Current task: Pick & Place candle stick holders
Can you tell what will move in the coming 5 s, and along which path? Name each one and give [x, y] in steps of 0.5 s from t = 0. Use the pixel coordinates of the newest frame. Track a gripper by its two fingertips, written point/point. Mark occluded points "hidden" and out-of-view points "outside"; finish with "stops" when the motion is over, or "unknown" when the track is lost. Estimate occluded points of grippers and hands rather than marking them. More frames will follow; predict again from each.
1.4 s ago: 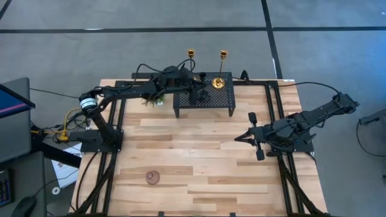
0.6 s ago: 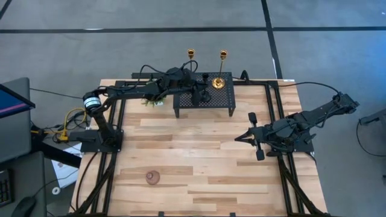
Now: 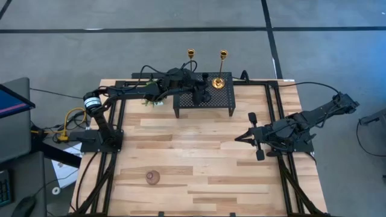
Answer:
robot's left gripper: [206, 83]/[207, 86] [205, 81]/[208, 87] [198, 84]/[200, 91] [185, 110]/[185, 110] [164, 135]/[164, 135] [144, 154]/[144, 154] [137, 164]/[137, 164] [145, 169]/[143, 171] [146, 176]/[142, 181] [151, 178]/[148, 182] [153, 178]/[150, 182]
robot's right gripper: [235, 140]/[235, 140] [235, 140]/[235, 140] [235, 140]/[235, 140] [235, 140]/[235, 140] [235, 140]/[235, 140] [233, 139]/[233, 139] [220, 144]/[220, 144] [213, 148]/[213, 148] stops

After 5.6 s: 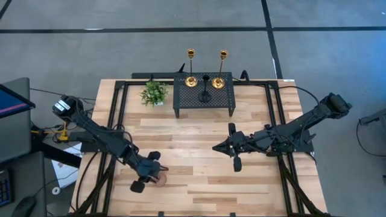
pink glass candle holder: [159, 179] [168, 165] [177, 151] [181, 146] stops
robot's left gripper: [157, 178]/[156, 181] [169, 164]/[168, 167] [179, 148]/[179, 151] [181, 145]/[180, 147] [181, 142]/[180, 147] [169, 139]/[169, 140] [162, 140]/[162, 140] [161, 141]/[161, 142] [165, 137]/[164, 144] [170, 136]/[168, 147] [179, 137]/[178, 149]
robot's right gripper: [213, 148]/[213, 148] [213, 151]/[213, 151] [214, 152]/[214, 152] [214, 152]/[214, 152] [214, 152]/[214, 152] [214, 153]/[214, 153] [215, 156]/[215, 156] [214, 153]/[214, 153] stops

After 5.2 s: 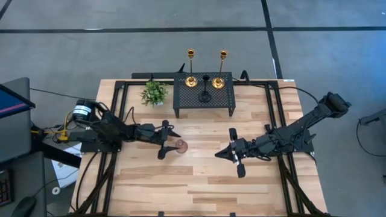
pink glass candle holder: [181, 146] [181, 146] [181, 146] [180, 145] [180, 145] [184, 134] [184, 108] [186, 92] stops
robot's left gripper: [181, 137]/[180, 148] [185, 139]/[184, 149] [185, 141]/[184, 147] [185, 141]/[184, 146] [184, 141]/[184, 145] [187, 130]/[187, 135] [187, 100]/[188, 105] [187, 86]/[189, 90] stops

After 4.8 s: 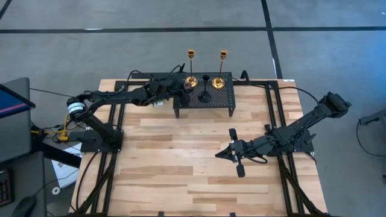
robot's left gripper: [189, 85]/[192, 89] [188, 84]/[193, 89] [187, 78]/[193, 87] [190, 88]/[192, 95] [192, 107]/[192, 108] [192, 108]/[192, 109] stops
robot's right gripper: [216, 156]/[216, 156] [216, 157]/[216, 157] [216, 159]/[216, 159] [216, 159]/[216, 159] [216, 157]/[216, 157] [216, 157]/[216, 157] [216, 157]/[216, 157] [216, 157]/[216, 157] [216, 151]/[216, 151] [232, 134]/[232, 134] [255, 129]/[255, 129]

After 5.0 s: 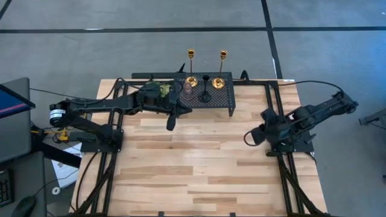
black metal candlestick holder: hidden hidden [262, 131] [262, 133] [262, 134] [262, 136] [262, 136] [261, 135] [256, 133] [247, 127] [239, 118]
robot's right gripper: [255, 129]/[255, 129] [260, 131]/[260, 131] [260, 132]/[260, 132] [261, 131]/[261, 131] [268, 137]/[271, 133] [267, 142]/[272, 138] [268, 144]/[272, 141] [270, 143]/[270, 142] [260, 140]/[260, 140] [245, 130]/[245, 130] [240, 118]/[240, 118]

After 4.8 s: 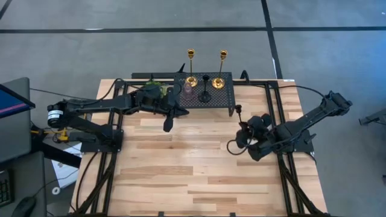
black metal candlestick holder: [241, 121] [235, 113] [229, 105] [225, 95] [224, 91] [225, 89] [223, 88] [221, 88] [223, 90] stops
robot's right gripper: [240, 122]/[240, 122] [240, 112]/[240, 112] [231, 105]/[231, 105] [222, 96]/[222, 96] [222, 90]/[222, 90] [224, 86]/[224, 86] [221, 87]/[221, 87] [219, 87]/[219, 87] [219, 92]/[222, 90] [220, 92]/[226, 86] [226, 103]/[229, 99]

